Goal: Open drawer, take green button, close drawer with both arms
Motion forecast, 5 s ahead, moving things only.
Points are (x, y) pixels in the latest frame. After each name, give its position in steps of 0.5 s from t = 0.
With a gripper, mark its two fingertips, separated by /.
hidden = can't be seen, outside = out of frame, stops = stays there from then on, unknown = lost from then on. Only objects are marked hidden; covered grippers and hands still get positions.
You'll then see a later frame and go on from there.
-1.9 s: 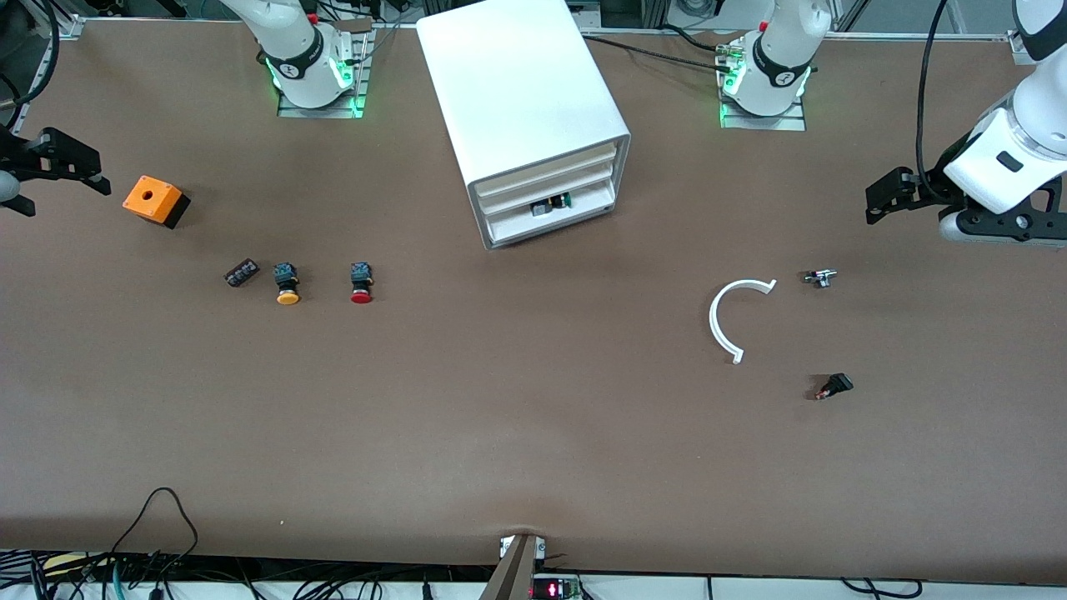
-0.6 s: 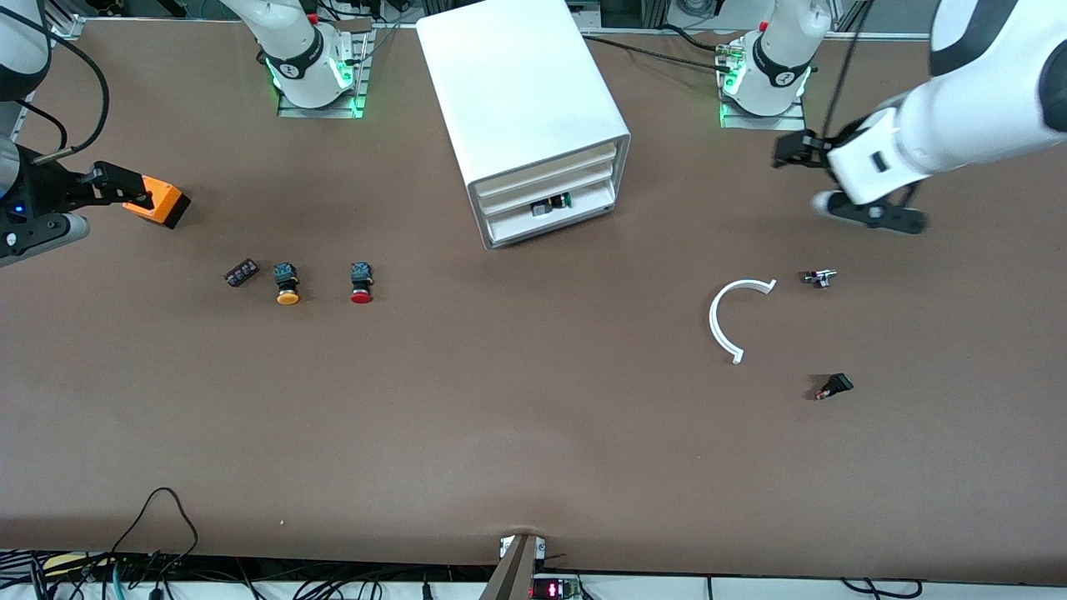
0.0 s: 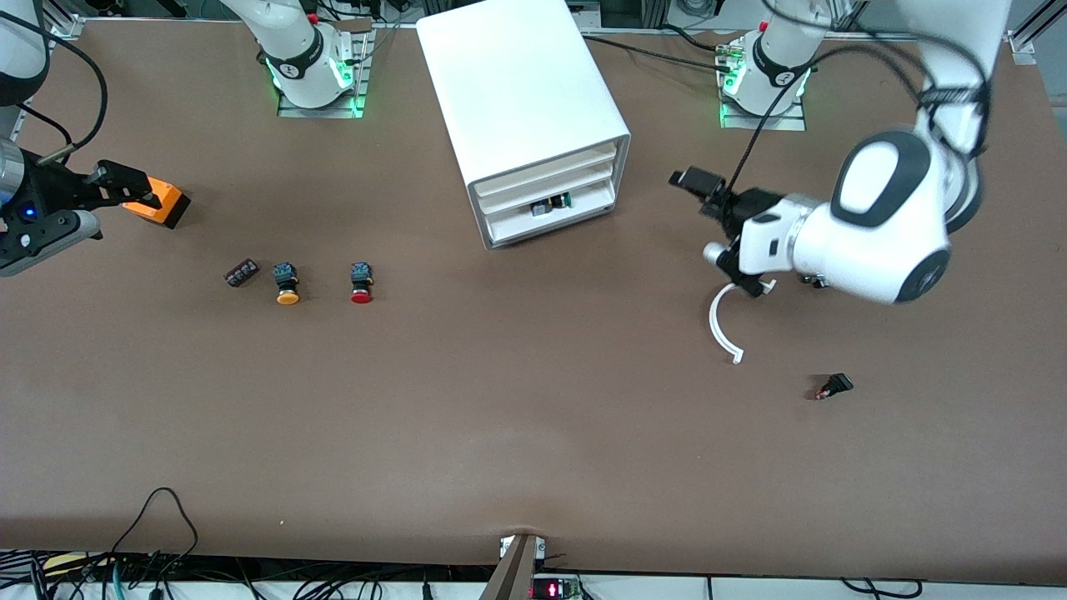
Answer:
white drawer: (535, 175) (535, 175) (535, 175) (535, 175) (535, 175) (537, 179) (541, 189) (551, 212) (562, 237) stops
green push button: (552, 203) (552, 203) (552, 203) (552, 203) (552, 203) (554, 207) (558, 217) (568, 241) (579, 265) stops
robot's left gripper: (674, 177)/(703, 204) (648, 234)/(656, 263) (613, 232)/(614, 258) (587, 213)/(590, 233) (580, 201)/(582, 215) (578, 204)/(578, 208) (583, 218)/(584, 222) (601, 260)/(601, 264) (609, 267)/(611, 281) (627, 269)/(638, 295) (680, 281)/(705, 311)
robot's right gripper: (100, 231)/(155, 204) (112, 269)/(165, 239) (174, 291)/(223, 261) (198, 301)/(248, 268) (232, 316)/(274, 276) (240, 331)/(278, 288) (245, 336)/(281, 290) (248, 372)/(277, 320) (301, 371)/(320, 315) (407, 334)/(408, 279) (474, 321)/(465, 270)

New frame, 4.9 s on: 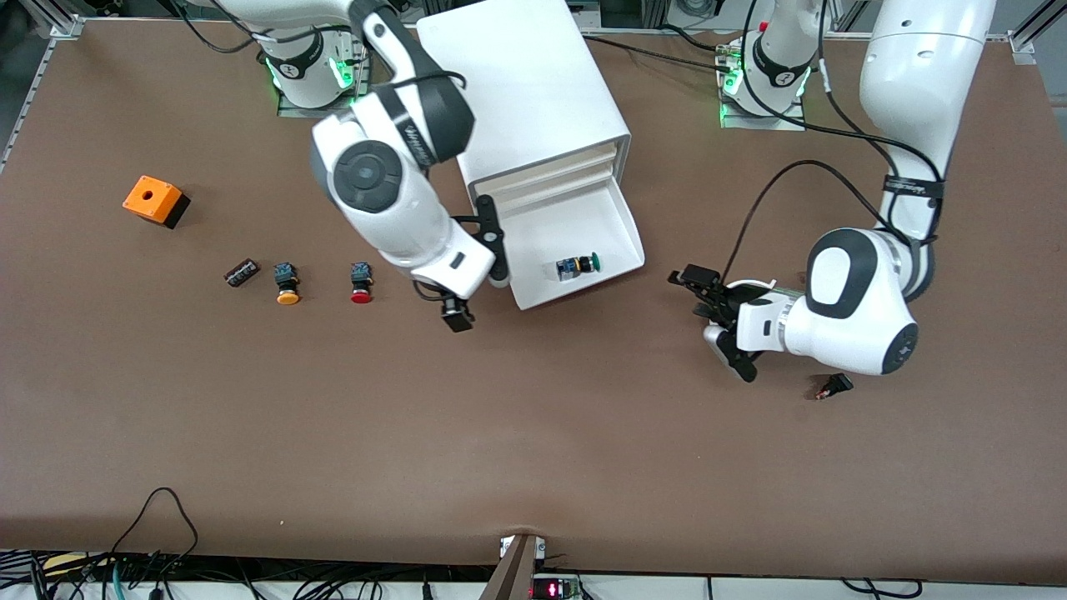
robot's left gripper: (673, 278)/(696, 308) (733, 293)/(773, 321) (807, 215)/(868, 237) (867, 196)/(938, 213) (867, 191)/(937, 196) (876, 183)/(943, 199) (853, 191)/(916, 211) (836, 203)/(898, 226) (843, 235)/(911, 247) stops
robot's right gripper: (468, 320)/(459, 269) (514, 316)/(505, 268) (543, 301)/(537, 255) (562, 292)/(556, 248) (560, 293)/(555, 250) (564, 289)/(557, 246) (565, 290)/(558, 248) (567, 291)/(560, 249) (574, 287)/(567, 247) (568, 291)/(563, 259) (566, 289)/(563, 266)

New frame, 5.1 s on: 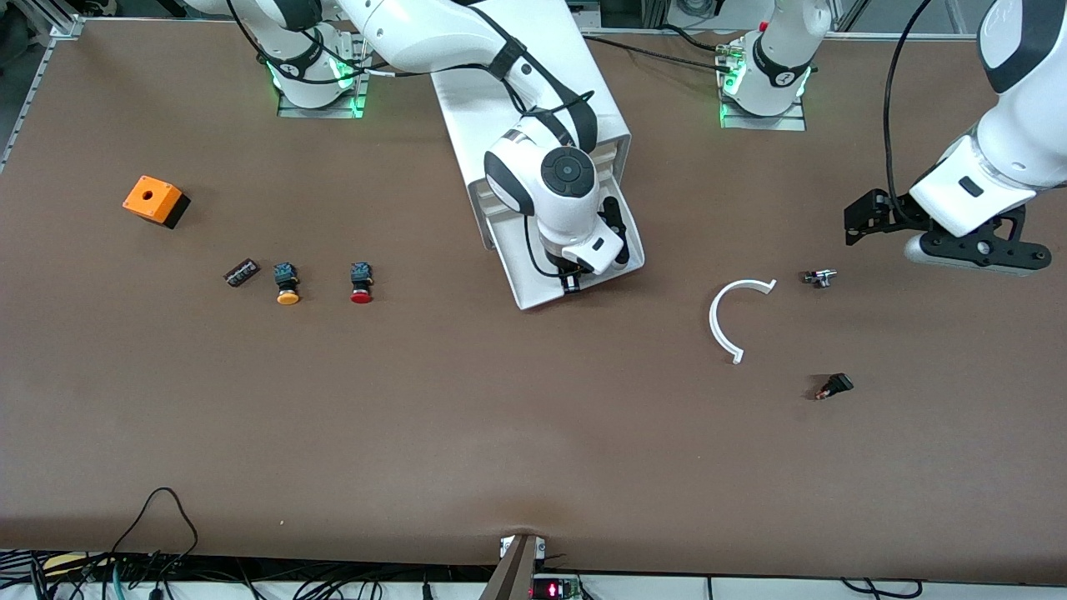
green push button: (579, 265) (578, 265) (577, 266) (551, 290) (508, 326) (473, 354) (423, 381) (390, 386) (368, 383) (352, 375) (337, 363)
robot's left gripper: (849, 240)/(916, 248) (880, 236)/(945, 240) (873, 236)/(938, 240) (873, 236)/(938, 240) (859, 217)/(922, 223) (804, 217)/(863, 220) (785, 220)/(843, 221) (696, 265)/(748, 266) (628, 309)/(673, 307) (595, 318)/(639, 315) (577, 301)/(619, 295)
robot's right gripper: (566, 289)/(563, 266) (565, 285)/(563, 269) (563, 283)/(560, 268) (532, 304)/(531, 288) (486, 332)/(491, 314) (448, 352)/(460, 337) (402, 374)/(419, 364) (342, 381)/(360, 375) (326, 381)/(342, 376) (341, 365)/(357, 360) (322, 356)/(337, 351)

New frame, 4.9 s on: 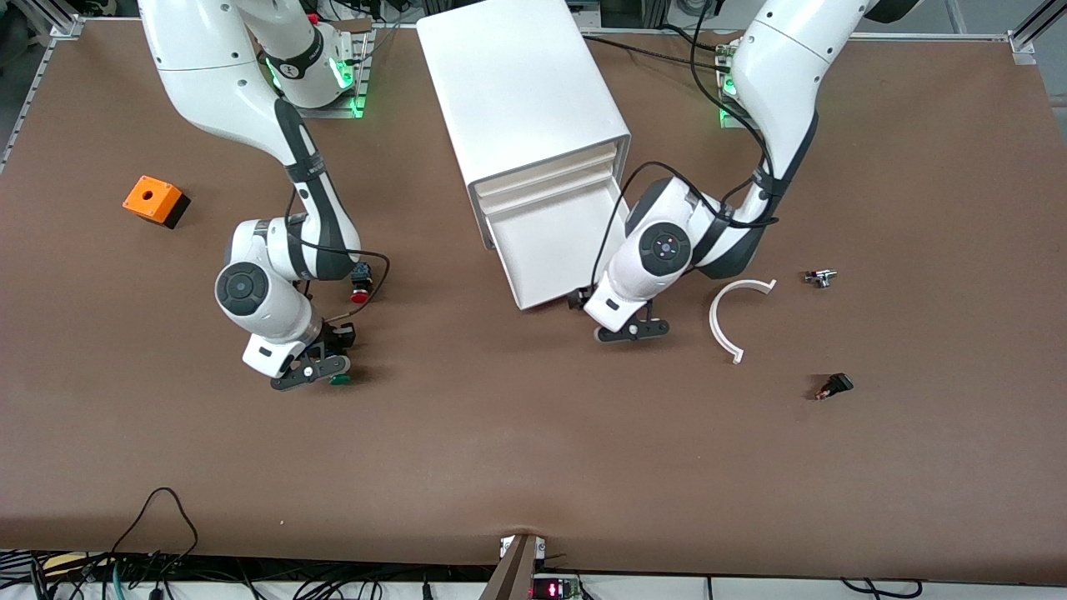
white drawer: (562, 237) (552, 215) (546, 200) (540, 186) (535, 175) stops
robot's left gripper: (579, 304)/(622, 299) (568, 274)/(610, 267) (557, 242)/(599, 236) (550, 226)/(591, 219) (547, 220)/(588, 213) (557, 236)/(600, 227) (648, 275)/(698, 266) (744, 282)/(803, 289) (854, 273)/(924, 286) (868, 256)/(936, 263) (866, 240)/(933, 247)
robot's right gripper: (323, 356)/(338, 352) (316, 356)/(343, 348) (290, 360)/(339, 344) (263, 340)/(317, 320) (166, 296)/(228, 278) (79, 271)/(146, 248) (61, 231)/(130, 207) (43, 217)/(112, 201) (26, 213)/(96, 200) (18, 207)/(90, 192) (17, 204)/(90, 190)

